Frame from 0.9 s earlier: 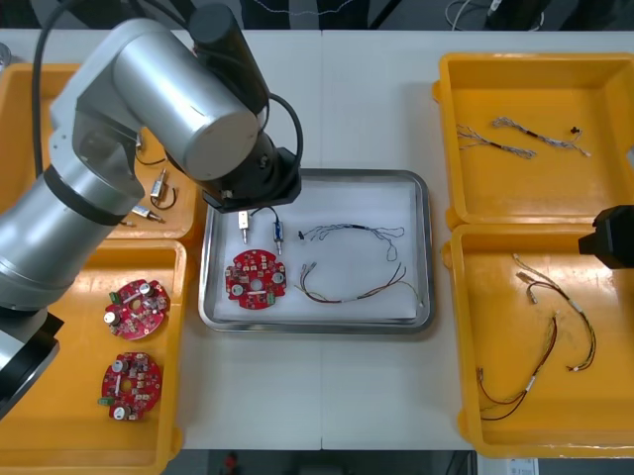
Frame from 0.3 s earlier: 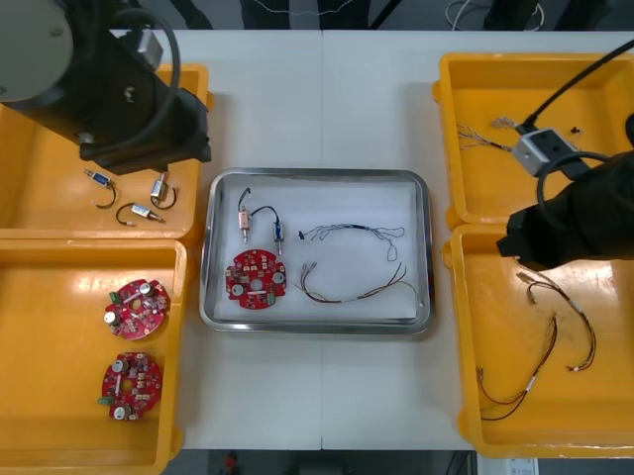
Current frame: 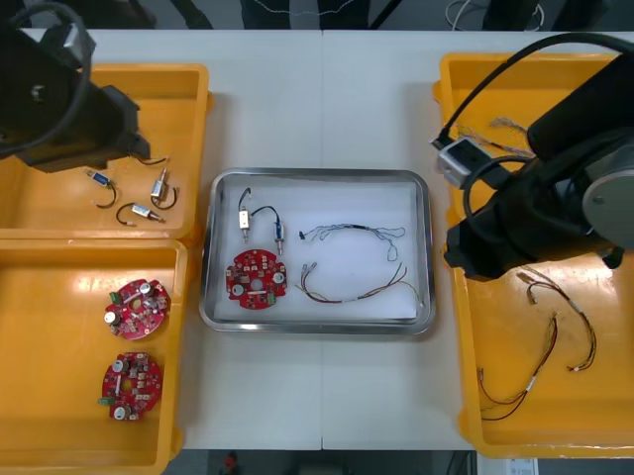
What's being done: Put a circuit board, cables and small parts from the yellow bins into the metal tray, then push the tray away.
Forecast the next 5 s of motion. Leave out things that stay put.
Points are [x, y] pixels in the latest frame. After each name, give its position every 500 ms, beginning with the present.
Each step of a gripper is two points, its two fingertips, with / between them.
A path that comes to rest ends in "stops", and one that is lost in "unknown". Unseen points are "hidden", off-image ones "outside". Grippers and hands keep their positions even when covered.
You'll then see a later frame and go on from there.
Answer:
metal tray: [317, 250] [317, 250] [317, 250] [317, 250] [317, 250] [320, 250] [323, 249] [316, 239] [317, 221] [318, 197] [323, 168]
robot's left gripper: [142, 157]/[105, 165] [70, 193]/[31, 199] [38, 237]/outside [20, 272]/outside [20, 281]/outside stops
robot's right gripper: [447, 260]/[475, 240] [371, 302]/[392, 272] [335, 329]/[345, 293] [319, 349]/[326, 314] [319, 345]/[324, 312] [322, 333]/[323, 323] [321, 332]/[323, 322] [318, 320]/[319, 311] [322, 300]/[322, 291] [323, 266]/[323, 258] [330, 236]/[330, 228]

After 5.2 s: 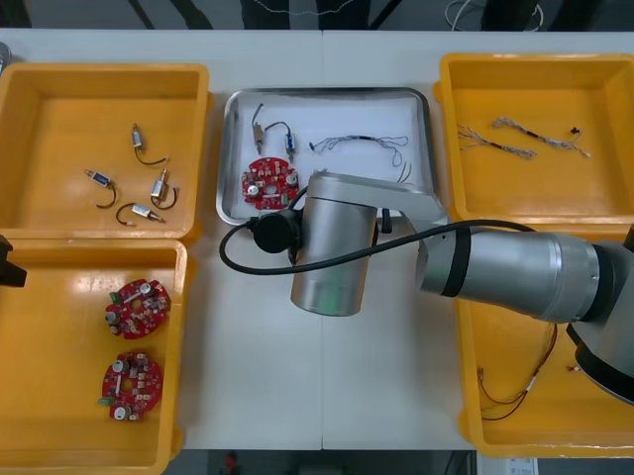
metal tray: [327, 156] [327, 135] [328, 114] [329, 103] stops
robot's right gripper: [334, 223]/[334, 216] [337, 199]/[337, 192] [333, 180]/[333, 173] [332, 167]/[333, 161] [335, 173]/[337, 144] [333, 174]/[339, 141] [359, 189]/[378, 158] [393, 183]/[426, 170] [472, 185]/[508, 181] [557, 218]/[594, 222] [593, 263]/[632, 269]

